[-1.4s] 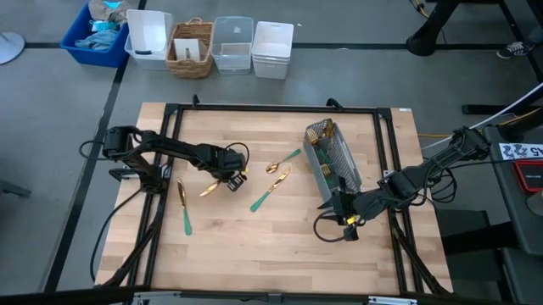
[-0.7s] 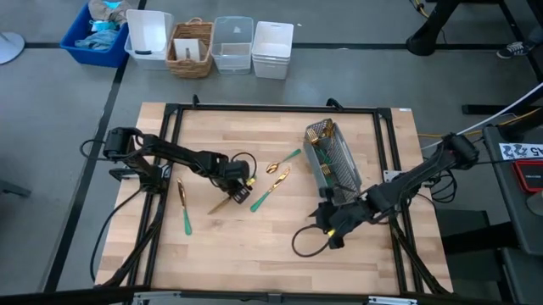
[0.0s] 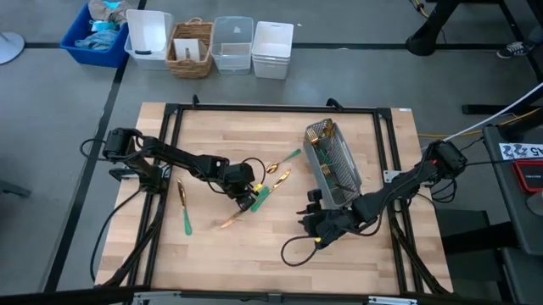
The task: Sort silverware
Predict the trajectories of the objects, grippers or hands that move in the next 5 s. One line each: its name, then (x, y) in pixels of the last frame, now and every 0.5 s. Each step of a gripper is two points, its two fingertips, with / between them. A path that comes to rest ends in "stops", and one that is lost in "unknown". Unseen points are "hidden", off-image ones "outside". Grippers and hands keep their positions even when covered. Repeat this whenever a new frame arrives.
gold knife with green handle: (244, 208) (244, 208) (244, 207) (244, 212) (243, 220) (243, 228) (246, 229) (250, 232) stops
gold knife with green handle: (271, 189) (271, 189) (271, 189) (273, 192) (278, 198) (283, 203) (283, 203) (277, 204) (273, 206) stops
robot's left gripper: (250, 202)/(250, 203) (248, 204)/(250, 208) (248, 201)/(250, 207) (247, 204)/(248, 210) (244, 220)/(245, 226) (243, 229)/(243, 235) (247, 230)/(247, 236) (250, 233)/(248, 239) stops
robot's right gripper: (298, 221)/(297, 214) (299, 222)/(298, 215) (296, 223)/(295, 216) (291, 226)/(290, 218) (288, 224)/(287, 216) (272, 234)/(270, 226) (269, 229)/(267, 222) stops

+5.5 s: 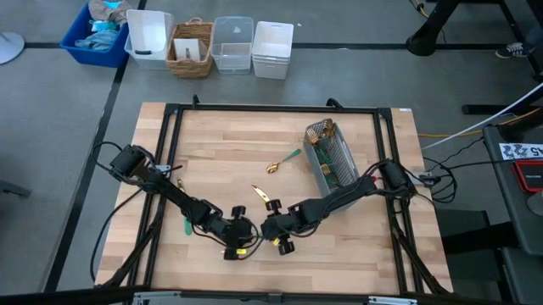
robot's left gripper: (252, 236)/(251, 242) (254, 237)/(253, 243) (254, 240)/(253, 247) (250, 237)/(250, 243) (250, 241)/(249, 247) (250, 240)/(249, 247) (248, 242)/(247, 249) (251, 250)/(249, 256) (256, 241)/(255, 247) (255, 237)/(255, 243) (255, 238)/(255, 238)
robot's right gripper: (268, 233)/(266, 226) (269, 236)/(267, 230) (270, 237)/(270, 234) (269, 241)/(268, 238) (269, 243)/(269, 240) stops

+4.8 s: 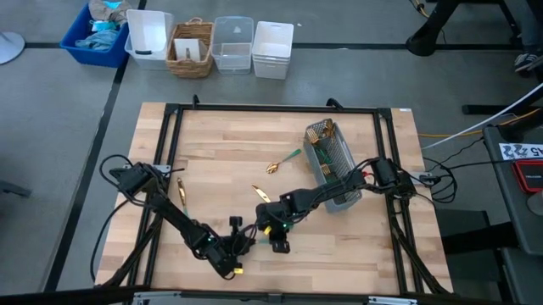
gold knife with green handle: (255, 242) (255, 242) (255, 243) (259, 244) (272, 230) (293, 192) (307, 167) (312, 166) (317, 170) (320, 173) (320, 174)
robot's left gripper: (255, 238)/(255, 239) (256, 240)/(256, 240) (255, 243)/(255, 243) (255, 245)/(255, 245) (271, 239)/(271, 239) (297, 195)/(297, 195) (307, 163)/(307, 163) (314, 167)/(314, 167) (320, 175)/(319, 174) stops
robot's right gripper: (271, 246)/(271, 243) (271, 245)/(271, 242) (269, 243)/(269, 240) (276, 233)/(276, 230) (293, 202)/(293, 198) (327, 196)/(328, 192) (341, 204)/(342, 200) (342, 198)/(343, 193) stops

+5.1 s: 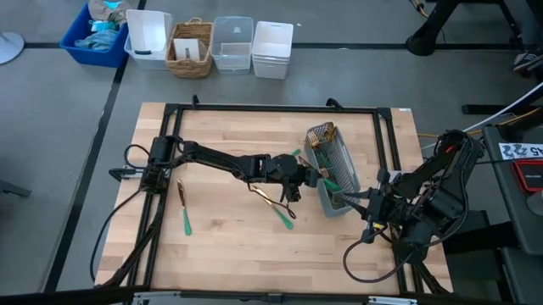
robot's left gripper: (322, 177)/(321, 177) (323, 179)/(321, 179) (324, 180)/(320, 180) (311, 174)/(308, 179) (231, 183)/(234, 189) (190, 218)/(195, 222) (184, 219)/(190, 222) (182, 214)/(188, 215) (181, 207)/(187, 207) (181, 208)/(188, 208) (187, 211)/(189, 211)
robot's right gripper: (343, 199)/(344, 195) (343, 199)/(344, 195) (343, 199)/(344, 195) (346, 194)/(347, 190) (338, 178)/(339, 174) (317, 190)/(316, 185) (315, 194)/(315, 189) (314, 195)/(313, 190) (310, 199)/(310, 194) (310, 203)/(310, 199) (310, 203)/(310, 199)

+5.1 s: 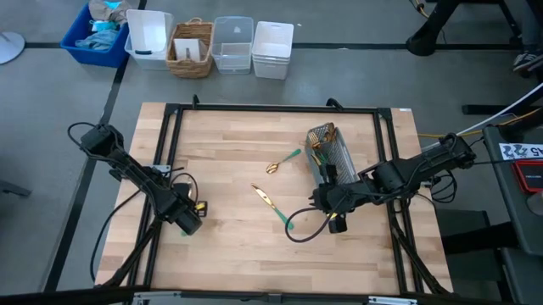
gold knife with green handle: (184, 208) (194, 221) (211, 223) (223, 224) (237, 223) (250, 219) (258, 212) (262, 207) stops
robot's left gripper: (188, 211)/(189, 211) (199, 223)/(200, 223) (211, 226)/(212, 227) (221, 226)/(222, 226) (240, 226)/(242, 226) (252, 223)/(253, 223) (260, 218)/(261, 219) (265, 212)/(266, 213) stops
robot's right gripper: (310, 203)/(310, 199) (311, 203)/(310, 199) (308, 217)/(307, 213) (293, 226)/(292, 222) (291, 225)/(290, 221) (286, 230)/(285, 226) (286, 232)/(284, 229) (284, 222)/(283, 218) (275, 205)/(276, 201) (266, 199)/(267, 196) (264, 195)/(266, 192)

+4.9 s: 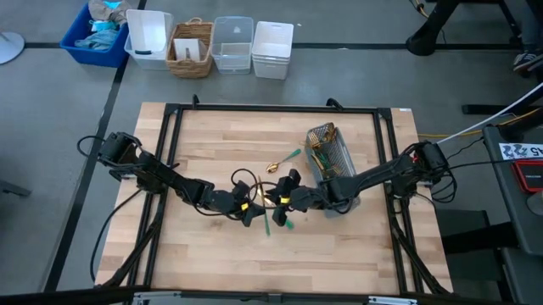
gold knife with green handle: (264, 206) (264, 206) (265, 206) (268, 212) (266, 216) (266, 217) (266, 217) (266, 216) (264, 219) (264, 226) (262, 228)
robot's left gripper: (265, 212)/(266, 213) (265, 212)/(266, 213) (265, 212)/(266, 213) (265, 212)/(266, 213) (265, 212)/(266, 215) (273, 211)/(272, 219) (270, 214)/(268, 220) (265, 215)/(263, 221) (262, 222)/(261, 226) (263, 230)/(262, 232) (263, 231)/(263, 233)
robot's right gripper: (265, 194)/(266, 191) (263, 195)/(265, 192) (261, 199)/(262, 196) (260, 202)/(260, 202) (268, 210)/(268, 210) (294, 208)/(294, 207) (308, 226)/(308, 225) (309, 233)/(309, 232) (295, 242)/(295, 240) (288, 247)/(288, 238) (283, 239)/(284, 230)

